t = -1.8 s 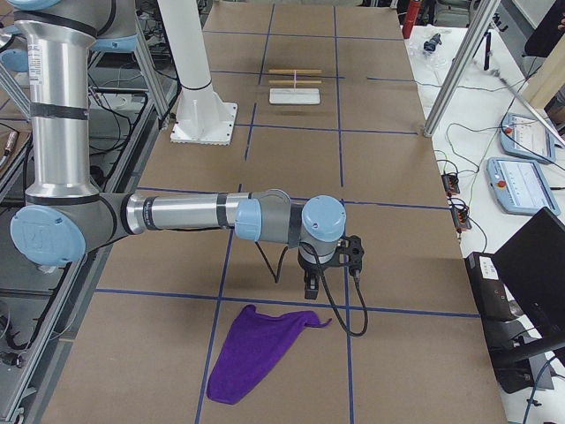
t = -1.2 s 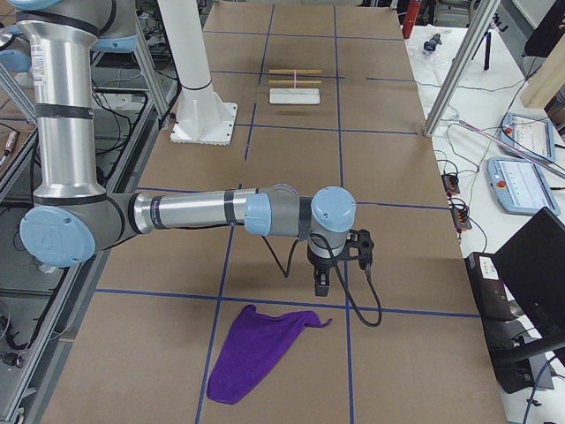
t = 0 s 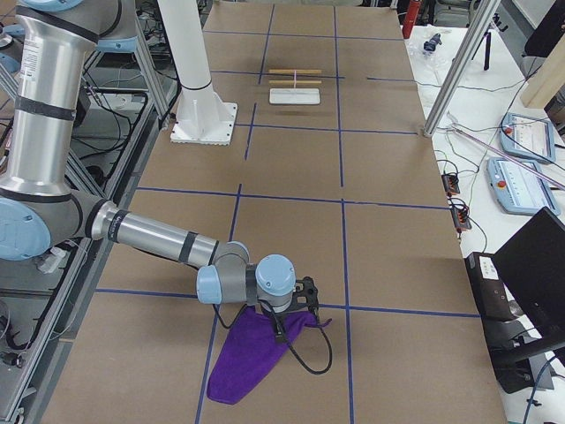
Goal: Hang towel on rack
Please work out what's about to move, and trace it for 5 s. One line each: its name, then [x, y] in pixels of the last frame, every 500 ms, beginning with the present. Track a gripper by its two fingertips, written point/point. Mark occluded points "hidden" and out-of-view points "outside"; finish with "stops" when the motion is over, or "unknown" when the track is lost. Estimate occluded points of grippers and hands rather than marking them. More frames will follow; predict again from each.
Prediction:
purple towel: [256, 348] [256, 348] [256, 348] [257, 349] [262, 343] [273, 329] [285, 316] [323, 262] [344, 197] [338, 139] [329, 99]
robot's left gripper: outside outside outside outside outside outside outside outside outside [353, 8]/[349, 13] [353, 31]/[352, 31]
robot's right gripper: [274, 303]/[279, 334] [259, 326]/[265, 356] [257, 328]/[263, 357] [258, 328]/[265, 355] [260, 333]/[265, 349] [264, 337]/[265, 340] [284, 310]/[285, 312] [331, 246]/[332, 248] [370, 168]/[372, 170] [357, 107]/[358, 109] [328, 81]/[329, 82]

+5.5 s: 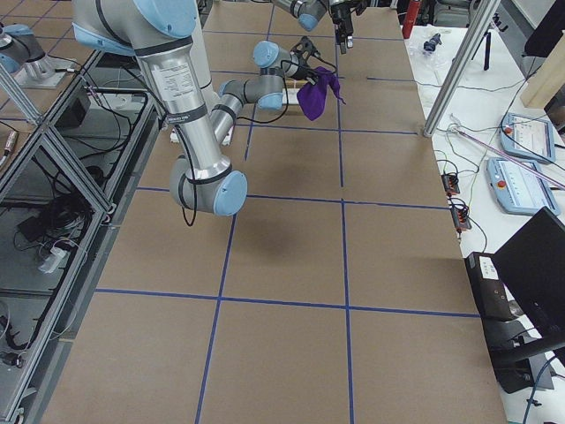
purple towel: [316, 93] [316, 91] [315, 89] [315, 87] [315, 87] [315, 85] [315, 82] [315, 80] [318, 68] [309, 66] [294, 70]
robot's left gripper: [344, 55]/[350, 49] [341, 72]/[348, 67] [336, 81]/[342, 77] [332, 84]/[338, 80] [334, 84]/[335, 83] [336, 82]/[336, 82] [335, 78]/[336, 78] [328, 64]/[328, 64] [328, 44]/[329, 44] [318, 36]/[318, 35] [300, 41]/[301, 41]
robot's right gripper: [318, 77]/[319, 78] [317, 73]/[318, 74] [317, 71]/[318, 72] [317, 70]/[318, 71] [317, 71]/[318, 72] [313, 68]/[317, 73] [301, 61]/[313, 77] [307, 74]/[317, 90] [322, 94]/[327, 112] [324, 117]/[328, 133] [321, 134]/[326, 151]

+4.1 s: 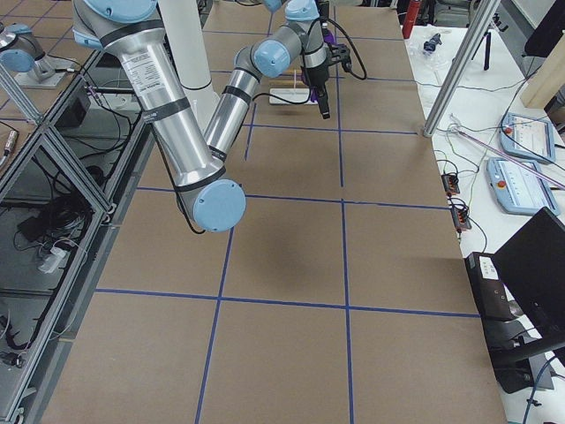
purple towel: [320, 64] [305, 67] [290, 71] [288, 72] [297, 72] [299, 78] [299, 82] [299, 85] stops
robot's left gripper: [326, 38]/[326, 37] [313, 38]/[314, 37] [296, 44]/[296, 44] [292, 48]/[293, 48] [306, 42]/[307, 42] [309, 49]/[310, 49] [310, 55]/[311, 55] [310, 55]/[314, 57] [312, 42]/[322, 51] [323, 28]/[331, 39] [338, 8]/[340, 21]
robot's right gripper: [323, 100]/[327, 118] [324, 122]/[329, 138] [321, 139]/[327, 157] [323, 151]/[330, 170] [324, 149]/[330, 169] [324, 146]/[330, 167] [325, 145]/[330, 166] [325, 145]/[331, 166] [327, 146]/[332, 167] [329, 150]/[334, 172] [336, 171]/[342, 195]

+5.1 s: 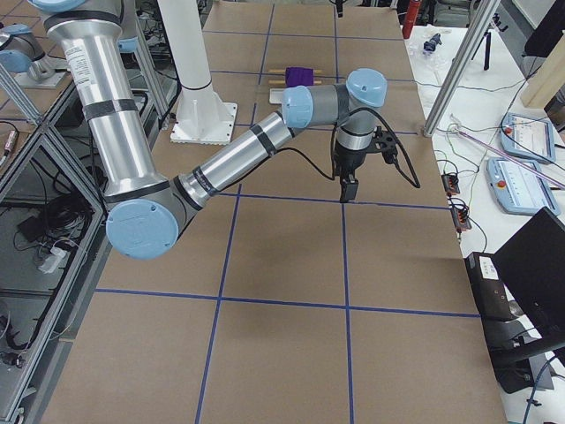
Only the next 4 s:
robot's left gripper: [340, 6]/[340, 18] outside/[339, 10] outside/[330, 4] outside stops
robot's right gripper: [338, 175]/[343, 200] [340, 210]/[345, 239] [339, 247]/[344, 279] [336, 264]/[340, 296] [337, 269]/[339, 301] stops

